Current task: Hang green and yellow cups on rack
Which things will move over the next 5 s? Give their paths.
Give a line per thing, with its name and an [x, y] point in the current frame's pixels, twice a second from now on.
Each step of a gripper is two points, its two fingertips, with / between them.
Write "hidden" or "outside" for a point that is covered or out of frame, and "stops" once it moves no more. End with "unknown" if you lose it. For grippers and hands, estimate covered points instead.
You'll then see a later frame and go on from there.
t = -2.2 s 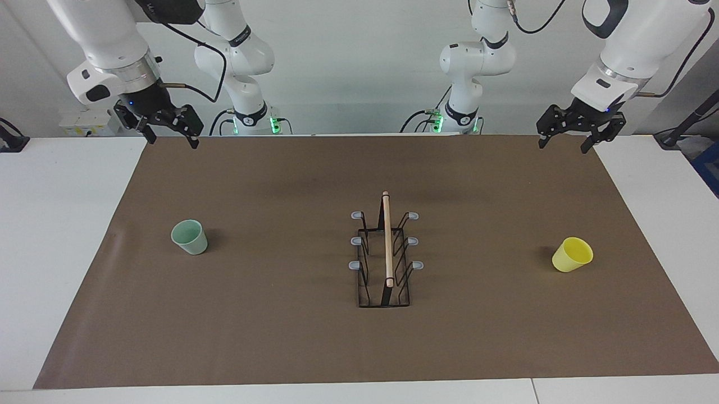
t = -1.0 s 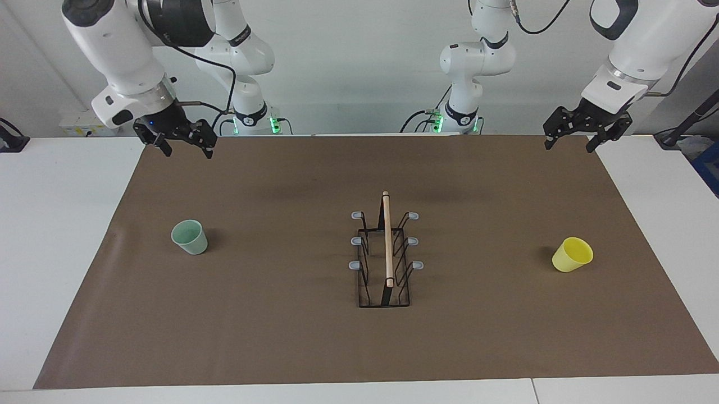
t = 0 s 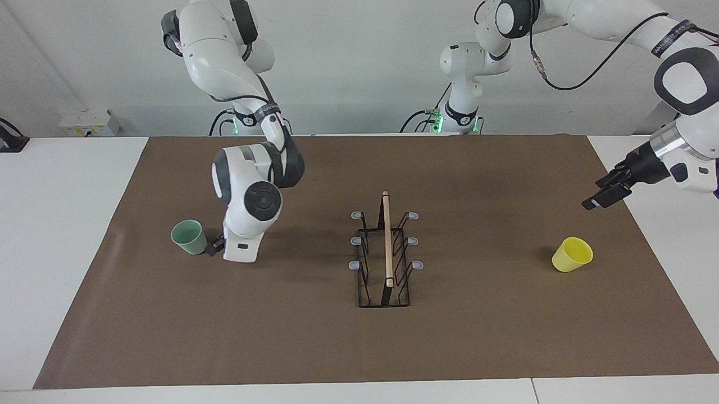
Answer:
green cup: [189, 237] [189, 237] [189, 237] [189, 237] [189, 237] [189, 237] [192, 235] [198, 227] [212, 221] [228, 210] [257, 204]
yellow cup: [572, 255] [572, 255] [572, 255] [572, 255] [571, 255] [569, 255] [565, 255] [553, 254] [553, 249] [551, 233] [527, 218]
robot's left gripper: [588, 205]/[601, 186] [622, 241]/[619, 212] [645, 265]/[625, 235] [640, 265]/[613, 240] [592, 258]/[570, 233] [579, 268]/[554, 244] [574, 270]/[550, 246] [559, 273]/[541, 254] [560, 272]/[544, 255] [564, 255]/[553, 239] [531, 238]/[533, 223]
robot's right gripper: [216, 248]/[243, 229] [219, 246]/[226, 219] [221, 247]/[217, 220] [207, 248]/[204, 222] [196, 250]/[194, 225] [187, 253]/[185, 230] [186, 251]/[185, 233] [191, 239]/[201, 223] [199, 227]/[215, 212] [217, 223]/[235, 205] [251, 220]/[267, 200]

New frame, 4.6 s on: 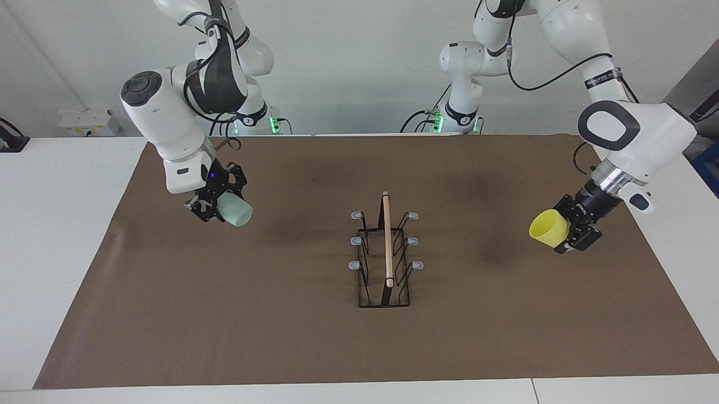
green cup: [231, 208] [264, 202] [295, 196] [317, 193] [334, 193] [344, 197] [348, 200] [352, 206] [356, 215] [358, 223] [358, 227]
yellow cup: [550, 229] [520, 215] [490, 206] [460, 203] [438, 203] [423, 206] [412, 218] [408, 223] stops
robot's left gripper: [558, 251]/[550, 235] [525, 235]/[529, 220] [486, 226]/[500, 212] [451, 219]/[470, 207] [432, 221]/[451, 211] [419, 223]/[438, 213] [414, 227]/[435, 214] [420, 222]/[447, 207] [458, 223]/[489, 205] [497, 225]/[532, 210] [519, 218]/[555, 208]
robot's right gripper: [223, 220]/[241, 203] [259, 220]/[276, 200] [294, 213]/[309, 191] [323, 210]/[338, 189] [337, 208]/[352, 187] [345, 215]/[359, 195] [348, 215]/[363, 195] [357, 220]/[371, 200] [358, 230]/[372, 211] [353, 236]/[372, 209] [348, 233]/[369, 206]

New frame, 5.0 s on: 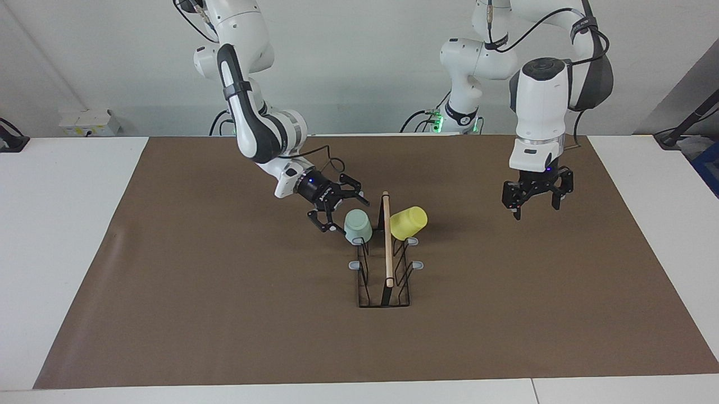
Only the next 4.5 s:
robot's left gripper: [520, 217]/[555, 208] [528, 209]/[563, 204] [539, 191]/[574, 189] [533, 170]/[570, 169] [527, 153]/[565, 155] [526, 152]/[565, 155] [525, 153]/[563, 156] [523, 154]/[562, 157] [532, 152]/[570, 154] [535, 149]/[573, 151]
robot's right gripper: [347, 233]/[369, 206] [324, 233]/[347, 208] [285, 244]/[306, 220] [241, 249]/[259, 223] [220, 249]/[238, 222] [220, 241]/[247, 218] [213, 213]/[248, 200] [168, 169]/[209, 168] [158, 150]/[198, 150] [158, 147]/[198, 147]

